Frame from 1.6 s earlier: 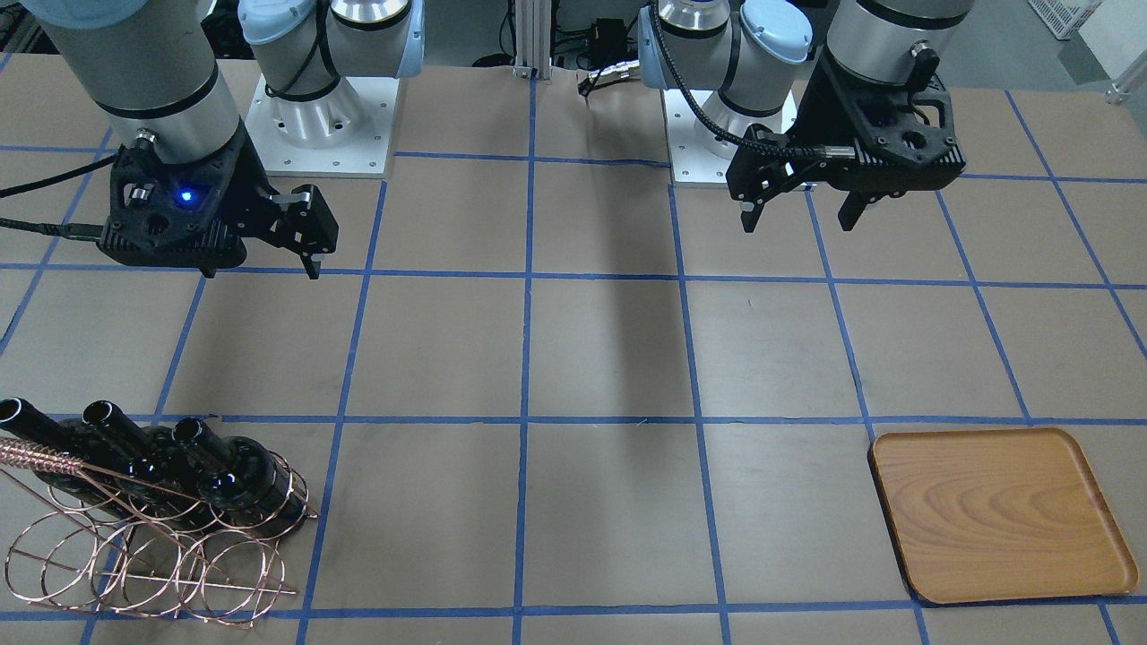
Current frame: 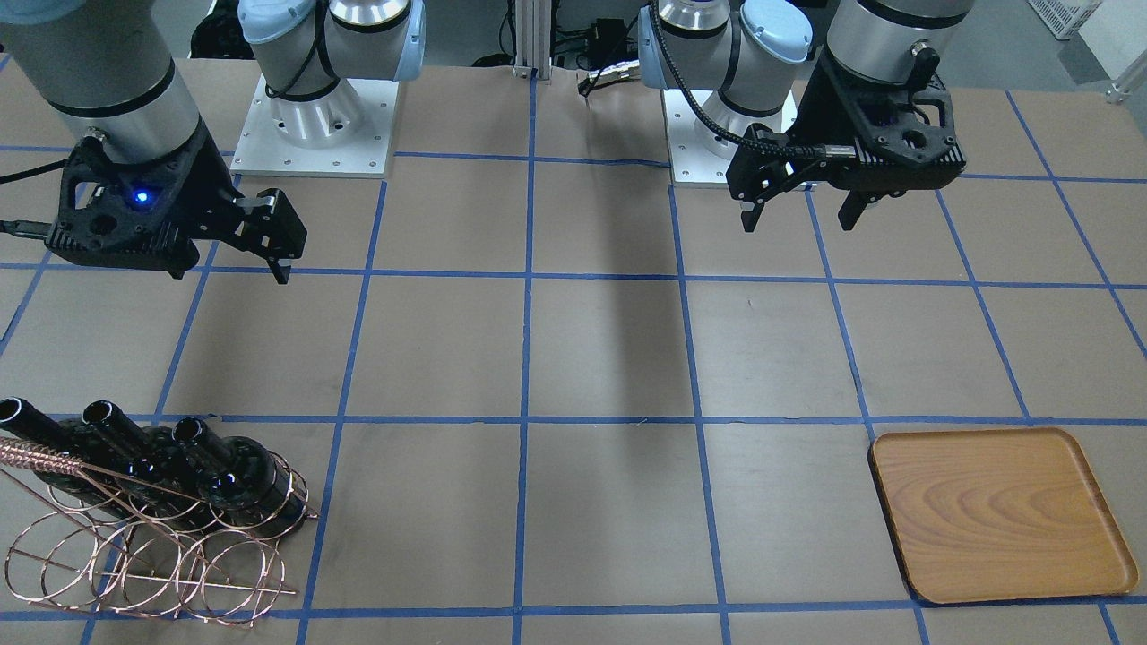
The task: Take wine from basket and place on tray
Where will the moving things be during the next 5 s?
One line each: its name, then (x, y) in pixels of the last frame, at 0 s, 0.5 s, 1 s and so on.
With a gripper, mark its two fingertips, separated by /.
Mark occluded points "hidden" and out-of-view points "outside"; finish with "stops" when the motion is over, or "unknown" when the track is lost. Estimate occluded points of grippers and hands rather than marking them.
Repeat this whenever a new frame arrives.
dark wine bottle: (163, 464) (163, 464) (163, 464) (163, 464) (163, 464) (163, 464) (163, 464) (162, 462) (161, 461) (160, 459) (150, 413)
robot's right gripper: (283, 278)/(187, 273) (255, 279)/(155, 272) (182, 297)/(85, 299) (135, 363)/(47, 368) (136, 417)/(59, 421) (139, 432)/(74, 435) (140, 435)/(80, 437) (128, 438)/(95, 439) (124, 433)/(91, 434) (116, 422)/(81, 424) (112, 384)/(74, 386)

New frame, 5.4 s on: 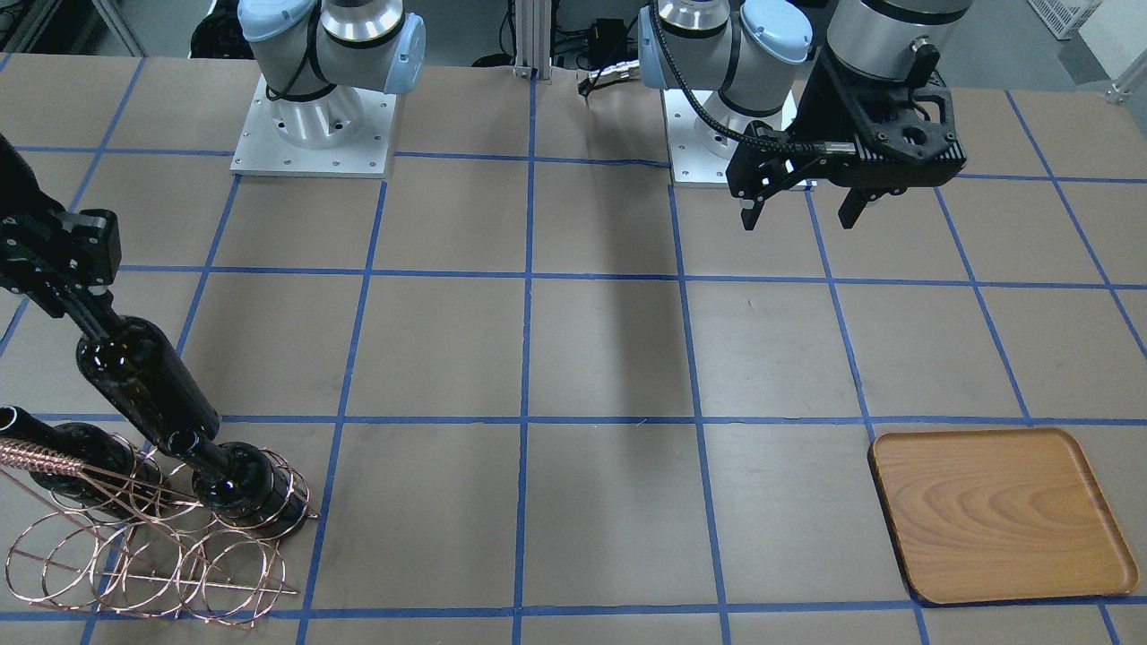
dark wine bottle: (142, 374) (187, 330) (290, 322) (433, 339) (544, 350) (581, 346) (618, 341) stops
robot's left gripper: (839, 222)/(751, 224) (839, 222)/(750, 223) (840, 221)/(751, 222) (841, 220)/(752, 221) (841, 220)/(752, 221) (843, 219)/(753, 220) (871, 214)/(778, 211) (913, 209)/(818, 207) (919, 203)/(826, 203) (897, 207)/(809, 215) (797, 222)/(713, 230)
robot's right gripper: (105, 311)/(66, 313) (120, 246)/(80, 248) (281, 248)/(246, 249) (457, 288)/(425, 287) (570, 302)/(540, 300) (622, 299)/(594, 296) (641, 290)/(614, 288) (648, 290)/(618, 287) (668, 280)/(607, 276) (638, 260)/(550, 258) (433, 305)/(334, 299)

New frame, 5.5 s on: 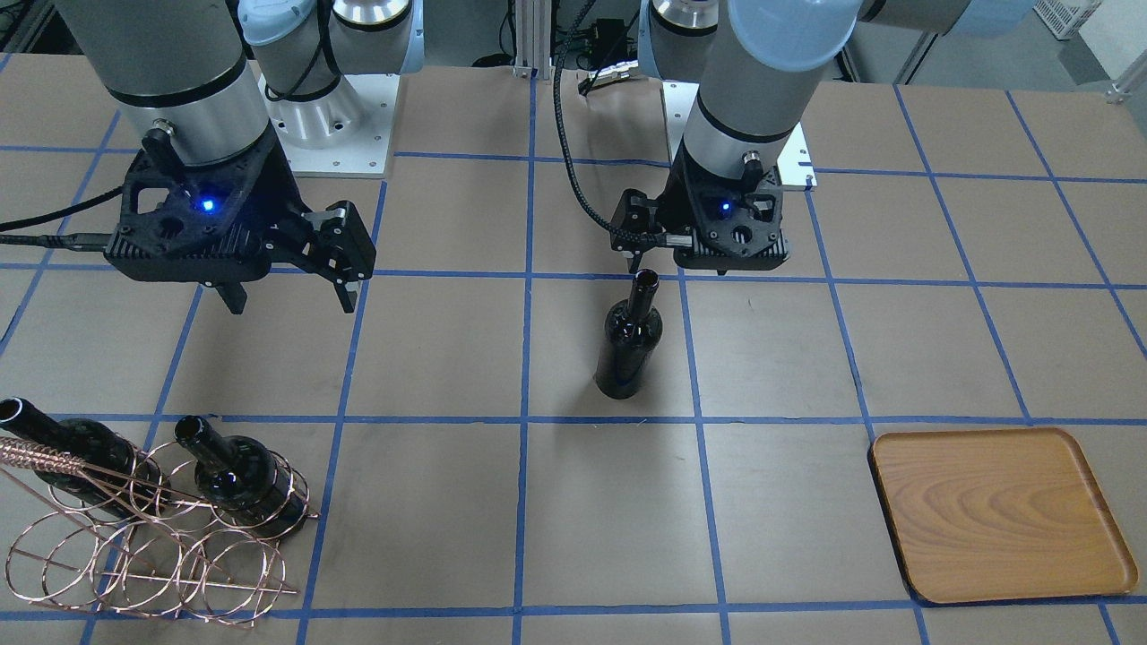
dark wine bottle: (627, 340) (627, 340) (627, 340) (632, 341) (642, 344) (683, 354) (865, 400) (969, 446) (1034, 475) (1022, 469) (1010, 464)
robot's left gripper: (717, 265)/(637, 264) (699, 288)/(624, 285) (682, 302)/(619, 299) (663, 302)/(619, 300) (654, 298)/(629, 296) (706, 298)/(678, 297) (922, 346)/(894, 346) (1083, 407)/(1055, 408) (1110, 434)/(1083, 435) (1094, 426)/(1069, 427) (1084, 425)/(1059, 426)
robot's right gripper: (349, 309)/(248, 308) (334, 301)/(233, 302) (339, 297)/(240, 298) (344, 289)/(247, 290) stops

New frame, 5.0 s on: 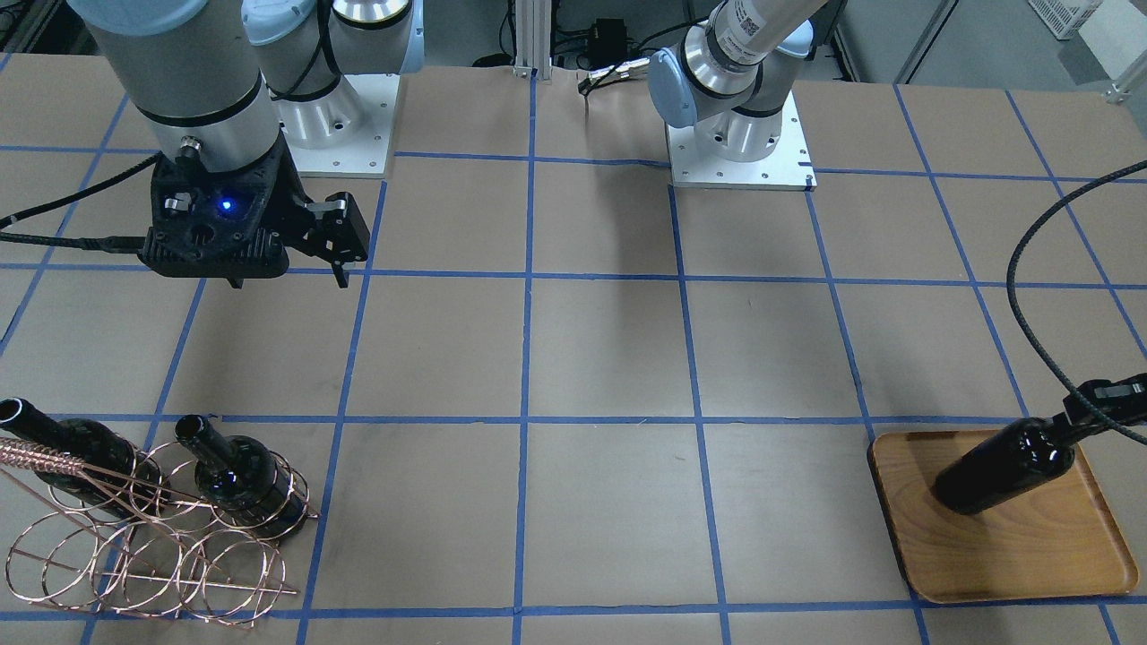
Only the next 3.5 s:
robot's left gripper: (1084, 425)/(1060, 426) (1086, 425)/(1044, 425) (1113, 406)/(1041, 403) (1045, 350)/(952, 335) (914, 273)/(823, 262) (853, 230)/(759, 222) (845, 225)/(751, 217) (846, 222)/(752, 214)

